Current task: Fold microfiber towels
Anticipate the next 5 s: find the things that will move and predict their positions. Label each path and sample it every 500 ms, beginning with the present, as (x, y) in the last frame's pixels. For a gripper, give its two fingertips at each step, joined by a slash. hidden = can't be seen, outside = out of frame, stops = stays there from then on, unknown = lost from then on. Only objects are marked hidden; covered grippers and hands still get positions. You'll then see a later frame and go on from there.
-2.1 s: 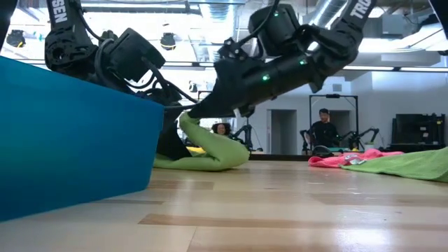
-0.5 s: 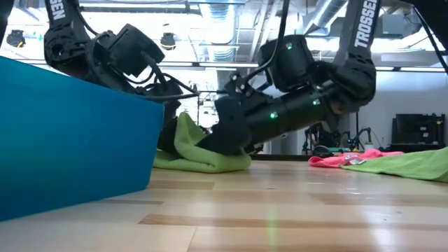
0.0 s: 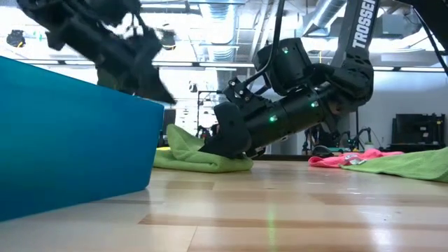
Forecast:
green microfiber towel: (198, 155) (198, 155) (197, 158) (195, 157) (194, 159) (192, 161) (192, 161) (193, 160) (192, 160) (194, 159) (193, 132)
robot's left gripper: (176, 103)/(176, 103) (211, 134)/(211, 134) (186, 152)/(186, 152) (173, 146)/(173, 146) (181, 127)/(181, 127) (176, 161)/(176, 161) (177, 158)/(177, 158) (178, 157)/(178, 157) (178, 157)/(178, 157) (183, 145)/(183, 145) (132, 100)/(132, 100)
robot's right gripper: (195, 156)/(196, 156) (194, 155)/(195, 155) (191, 136)/(191, 136) (192, 172)/(192, 172) (192, 173)/(192, 173) (192, 173)/(193, 173) (209, 136)/(210, 137) (239, 141)/(259, 151) (206, 155)/(227, 171) (215, 163)/(217, 165) (212, 127)/(214, 129)

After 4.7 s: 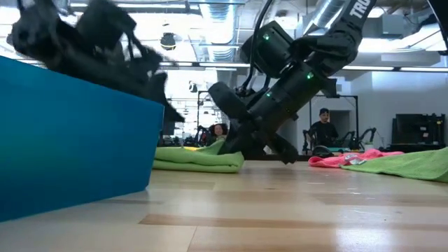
green microfiber towel: (196, 159) (192, 118) (110, 65) (34, 19) (27, 26) (19, 34) (20, 44) (76, 72) (102, 87) hidden hidden
blue plastic bin: (73, 137) (73, 137) (73, 137) (73, 137) (76, 138) (78, 138) (81, 139) stops
robot's left gripper: (183, 120)/(183, 120) (101, 111)/(101, 111) (86, 116)/(86, 116) stops
robot's right gripper: (217, 159)/(219, 161) (206, 103)/(207, 105) outside outside outside outside outside/(43, 71) (47, 88)/(93, 111) (75, 68)/(114, 87) (107, 95)/(142, 109) (39, 49)/(90, 86)

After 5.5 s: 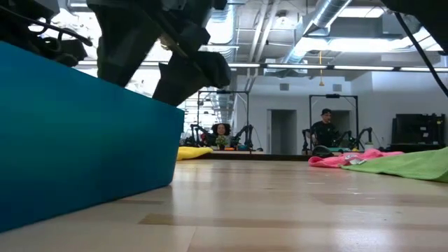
yellow microfiber towel: (175, 153) (175, 153) (175, 153) (175, 153) (175, 153) (175, 153) (175, 153) (177, 149) (186, 127) (196, 109) (209, 102)
robot's left gripper: (86, 115)/(86, 115) (86, 115)/(86, 115) (86, 115)/(86, 115) (99, 104)/(99, 104) (126, 77)/(127, 76) (120, 128)/(127, 128) (122, 140)/(131, 138) (141, 150)/(143, 149) (190, 87)/(190, 87) (196, 53)/(196, 53) (196, 51)/(196, 51)
robot's right gripper: (107, 97)/(151, 118) (14, 12)/(84, 50) outside/(8, 133) (95, 5)/(110, 11) (216, 20)/(225, 17) (239, 62)/(244, 59) (239, 90)/(244, 90) (235, 99)/(241, 97) (235, 97)/(241, 98) (216, 93)/(221, 92) (207, 115)/(214, 112)

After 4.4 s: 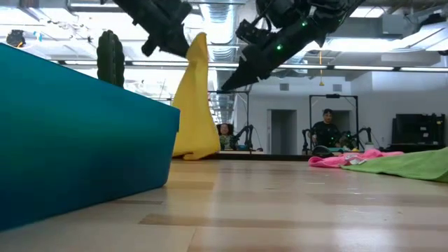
yellow microfiber towel: (193, 111) (206, 104) (219, 97) (232, 90) (261, 116) (266, 127) (266, 128) (265, 127) (265, 123) (263, 114) (241, 69)
robot's left gripper: (194, 57)/(194, 57) (196, 52)/(196, 52) (194, 51)/(194, 51) (202, 36)/(202, 36) (194, 65)/(197, 61) (220, 58)/(214, 57) (248, 106)/(235, 114) (244, 143)/(229, 158) (243, 151)/(237, 160) (235, 93)/(235, 93) outside
robot's right gripper: (223, 90)/(227, 89) (209, 113)/(217, 111) (215, 98)/(216, 98) (265, 35)/(265, 35) (282, 51)/(282, 51) (277, 76)/(278, 76) (280, 72)/(280, 72) (278, 70)/(278, 70) (277, 70)/(278, 70) (284, 57)/(284, 57) outside

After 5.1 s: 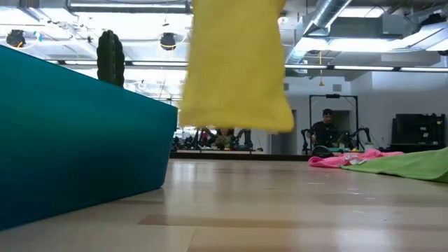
yellow microfiber towel: (237, 59) (237, 87) (236, 97) (234, 107) (234, 116) (238, 121) (243, 126) (246, 132) (246, 135) (243, 138) (242, 144)
robot's left gripper: outside (187, 25)/(187, 25) (193, 34)/(193, 34) (187, 64)/(187, 64) (167, 103)/(167, 103) (157, 104)/(157, 104) (156, 103)/(156, 103) (166, 112)/(166, 112) (177, 115)/(177, 115) (183, 116)/(183, 116) (183, 126)/(183, 126)
robot's right gripper: outside (279, 17)/(279, 17) (272, 28)/(273, 28) (273, 61)/(274, 61) (285, 84)/(285, 84) (299, 74)/(299, 74) (312, 90)/(312, 90) (314, 109)/(314, 109) (298, 114)/(298, 114) (295, 120)/(296, 120) (289, 128)/(289, 128)

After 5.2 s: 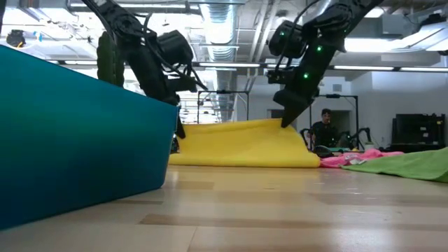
yellow microfiber towel: (242, 147) (237, 152) (239, 153) (241, 154) (242, 155) (242, 157) stops
robot's left gripper: (181, 137)/(181, 137) (180, 137)/(180, 137) (186, 133)/(186, 133) (186, 140)/(186, 140) (189, 139)/(189, 143) (180, 137)/(184, 143) (198, 127)/(193, 125) (189, 142)/(179, 144) (182, 151)/(170, 157) (178, 162)/(168, 168) (175, 164)/(174, 165)
robot's right gripper: (285, 127)/(285, 127) (281, 148)/(281, 148) (287, 135)/(288, 135) (288, 146)/(288, 146) (290, 148)/(293, 146) (287, 148)/(294, 142) (284, 115)/(288, 112) (300, 130)/(299, 127) (309, 163)/(306, 157) (306, 168)/(305, 164) (312, 167)/(311, 167)

